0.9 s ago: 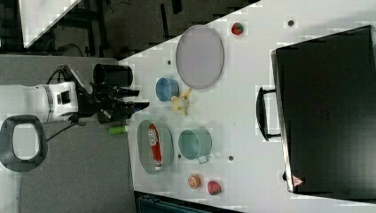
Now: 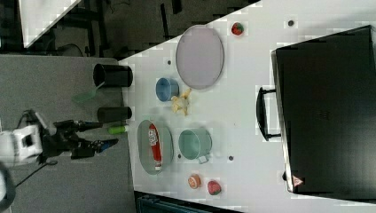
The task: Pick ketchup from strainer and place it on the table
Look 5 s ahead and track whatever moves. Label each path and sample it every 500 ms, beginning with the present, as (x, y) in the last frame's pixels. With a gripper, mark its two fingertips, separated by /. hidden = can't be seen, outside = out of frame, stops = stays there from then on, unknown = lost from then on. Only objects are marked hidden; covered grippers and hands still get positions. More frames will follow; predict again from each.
red ketchup bottle: (155, 146) (155, 146) (155, 146) (155, 146) (155, 145) (155, 145) (152, 146) (134, 149) (123, 142) (132, 118) (166, 111)
robot gripper: (103, 125)/(118, 141) (116, 132)/(127, 142) (129, 140)/(136, 144) (141, 147)/(145, 146) (146, 146)/(150, 145) (152, 145)/(155, 144) (154, 147)/(157, 146) (136, 149)/(140, 149) (125, 142)/(129, 141) (135, 118)/(139, 117) (169, 113)/(173, 112)

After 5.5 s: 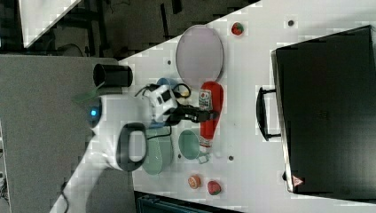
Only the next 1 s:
red ketchup bottle: (210, 112) (216, 117) (221, 121)
robot gripper: (214, 116)/(219, 115) (220, 120)/(224, 119) (225, 123)/(229, 123)

